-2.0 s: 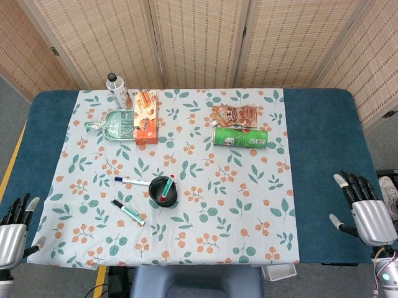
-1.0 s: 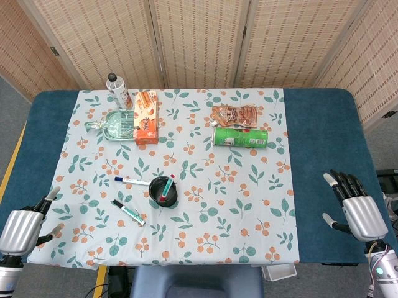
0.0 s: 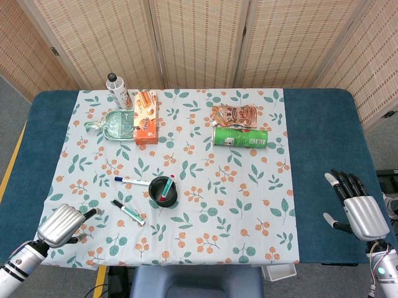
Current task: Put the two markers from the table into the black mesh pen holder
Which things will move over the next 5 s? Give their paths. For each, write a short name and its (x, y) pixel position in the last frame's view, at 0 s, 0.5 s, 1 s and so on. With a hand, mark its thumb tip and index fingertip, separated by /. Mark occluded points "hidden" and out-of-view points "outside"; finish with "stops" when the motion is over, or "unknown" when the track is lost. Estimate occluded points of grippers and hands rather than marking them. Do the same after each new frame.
green and white marker with black cap: (129, 213) (129, 213) (129, 213) (129, 213) (129, 213) (129, 213) (131, 212) (127, 204) (124, 178) (154, 178) (170, 182)
left robot hand: (85, 235)/(99, 210) (106, 228)/(118, 214) (123, 225)/(133, 216) (132, 225)/(143, 217) (135, 223)/(146, 216) (136, 222)/(145, 217) (137, 224)/(144, 218) (134, 216)/(139, 207) (132, 180)/(134, 170) (157, 180)/(159, 168) (175, 181)/(174, 170)
right robot hand: (325, 214)/(326, 174) (322, 215)/(322, 175) (323, 214)/(323, 174) (323, 215)/(323, 174) (323, 216)/(323, 176) (325, 215)/(326, 176) (327, 215)/(329, 174) (325, 215)/(326, 175) (324, 214)/(325, 173) (326, 212)/(328, 171) (330, 212)/(334, 172)

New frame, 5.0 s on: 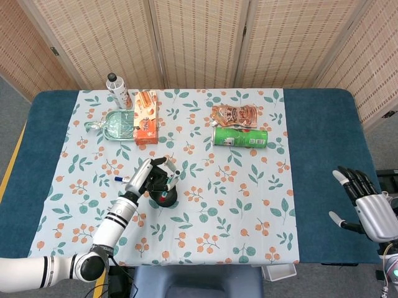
green and white marker with black cap: (171, 183) (161, 184) (166, 188) stops
white marker with blue cap: (133, 181) (133, 181) (133, 181) (133, 181) (133, 181) (133, 181) (133, 181) (133, 181) (133, 181) (133, 181) (127, 170)
left robot hand: (176, 181)/(175, 170) (172, 190)/(171, 160) (141, 188)/(139, 157) (108, 204)/(111, 181) (111, 197)/(118, 177) (122, 193)/(132, 175) (127, 190)/(135, 175) (129, 188)/(136, 176) (133, 185)/(137, 178) (133, 184)/(137, 178) (126, 175)/(129, 166)
right robot hand: (330, 212)/(334, 172) (331, 214)/(336, 174) (328, 216)/(331, 175) (321, 218)/(320, 178) (318, 217)/(316, 178) (316, 216)/(312, 177) (319, 214)/(317, 175) (320, 213)/(318, 174) stops

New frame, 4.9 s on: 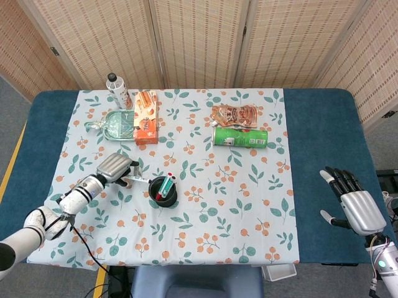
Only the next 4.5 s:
white marker with blue cap: (133, 178) (109, 149) (127, 156) (159, 173) (169, 178) (168, 181) (170, 188) stops
left robot hand: (132, 183)/(136, 174) (111, 153)/(110, 144) (130, 161)/(128, 150) (161, 178)/(159, 167) (172, 182)/(169, 172) (171, 183)/(166, 170) (162, 186)/(157, 153) (92, 202)/(96, 161) (17, 246)/(16, 202) (17, 241)/(10, 199)
right robot hand: (322, 211)/(321, 171) (320, 214)/(320, 174) (319, 213)/(317, 173) (325, 215)/(325, 174) (329, 216)/(331, 175) (332, 218)/(336, 177) (331, 219)/(335, 178) (325, 217)/(325, 177) (331, 212)/(334, 172) (344, 210)/(354, 171)

